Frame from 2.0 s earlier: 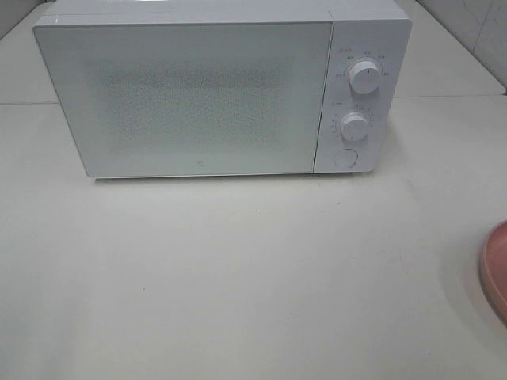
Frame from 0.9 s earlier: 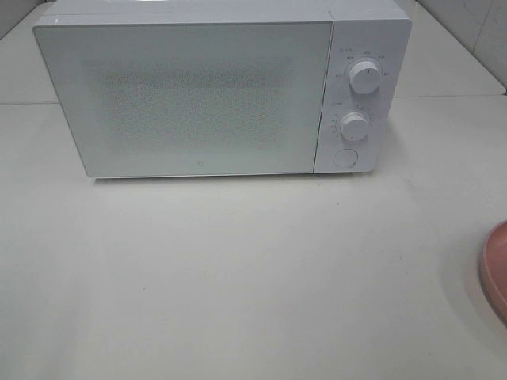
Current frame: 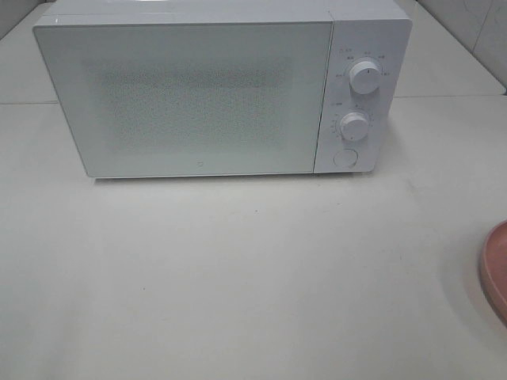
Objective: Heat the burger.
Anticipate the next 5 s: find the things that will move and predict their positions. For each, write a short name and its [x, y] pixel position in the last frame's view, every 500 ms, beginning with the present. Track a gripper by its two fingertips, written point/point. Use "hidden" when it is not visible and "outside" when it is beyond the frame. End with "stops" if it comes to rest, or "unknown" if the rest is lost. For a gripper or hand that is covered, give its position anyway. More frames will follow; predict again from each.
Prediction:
black robot gripper: outside outside outside outside outside [462, 58]/[470, 58] [422, 88]/[430, 88] [394, 110]/[402, 110] [371, 126]/[378, 128] [360, 139]/[366, 141] [368, 157]/[372, 163]

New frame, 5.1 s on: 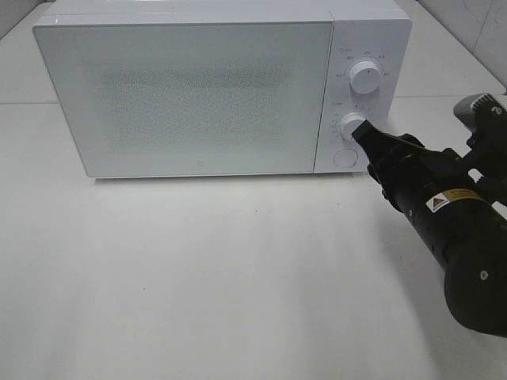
white microwave door: [193, 101] [193, 101] [193, 101] [193, 101] [193, 101] [193, 101] [193, 101] [193, 101] [193, 101] [193, 101] [189, 116]
black robot gripper: [371, 161]/[373, 168] [362, 165]/[364, 171] [356, 172]/[357, 178] [360, 173]/[362, 179] [356, 175]/[357, 181] [348, 169]/[350, 174] [346, 155]/[347, 161] [339, 155]/[341, 160] stops

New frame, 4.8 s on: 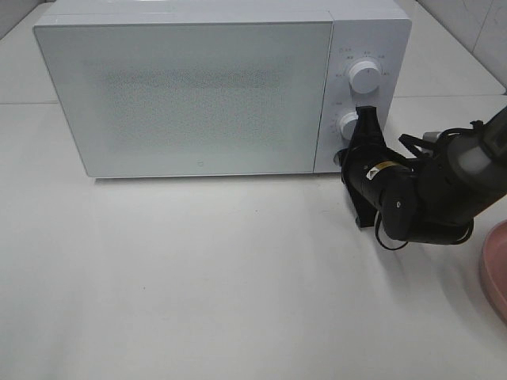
white microwave door: [193, 101] [178, 138] [141, 170] [127, 179] stops
black robot gripper: [339, 153]/[340, 158] [338, 153]/[339, 158] [340, 151]/[341, 157] [346, 149]/[348, 154] [351, 169]/[353, 175] [369, 184]/[368, 193] [400, 222]/[405, 225] [442, 275]/[455, 268] [455, 267]/[482, 253] [471, 253]/[505, 235] [467, 262]/[505, 246]

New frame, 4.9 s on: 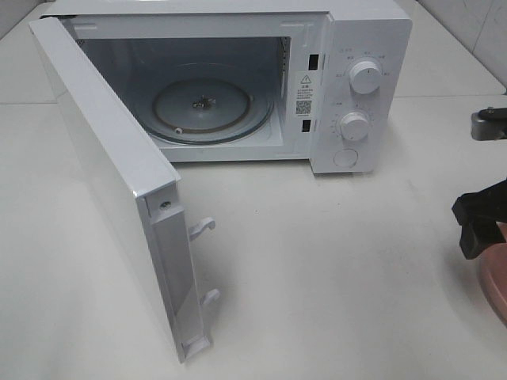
pink plate: [499, 271] [499, 271] [499, 271] [503, 278] [505, 282] hidden hidden hidden hidden hidden [498, 224]
black robot gripper: [469, 256]/[505, 241] [458, 283]/[497, 265] [462, 295]/[499, 275] [482, 297]/[501, 284] [495, 299]/[503, 290] [497, 293]/[504, 285] [498, 276]/[504, 268] [503, 259]/[505, 250] [505, 243]/[505, 234] [501, 250]/[505, 241] [497, 256]/[502, 247]

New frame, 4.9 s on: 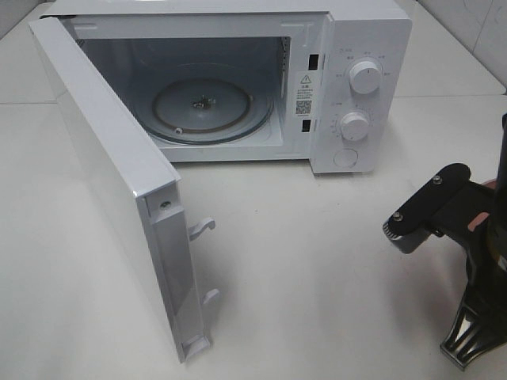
pink plate: [502, 226] [483, 215] [463, 205] [444, 194] [418, 188] [374, 188] [308, 182] [281, 180] [272, 187] [264, 170] [248, 164]
burger: hidden hidden hidden [462, 154] [429, 151] [370, 146] [299, 135] [266, 132] [255, 142] [250, 127] [236, 123]
black robot gripper: [499, 259]/[504, 249] [488, 246]/[492, 237] [477, 234]/[481, 224] [466, 222]/[469, 211] [445, 215]/[448, 205] [406, 203]/[408, 192] [356, 189]/[356, 179] [337, 171]/[337, 161] [333, 171]/[333, 161] [321, 149]/[321, 139] [298, 142]/[298, 132]

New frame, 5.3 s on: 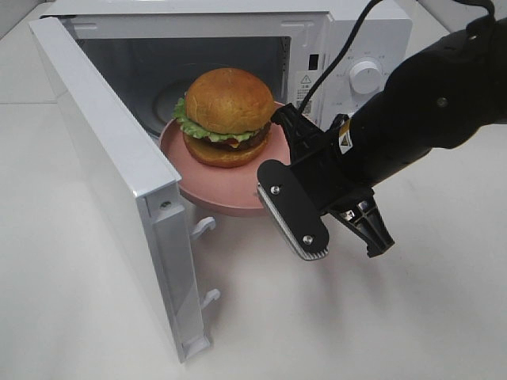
pink plate: [238, 157] [217, 140] [204, 127] [206, 121] [207, 117] [212, 112] stops
burger: [226, 117] [205, 108] [195, 96] [199, 89] [202, 83] [206, 81] stops
black robot gripper: [284, 135]/[284, 125] [255, 121]/[255, 112] [238, 111]/[238, 103] [234, 108]/[234, 100] [232, 107]/[232, 99] [229, 107]/[229, 99] [227, 107]/[227, 98] [222, 118]/[223, 93] [214, 144]/[215, 84] [223, 165]/[227, 70] [242, 149]/[267, 40]

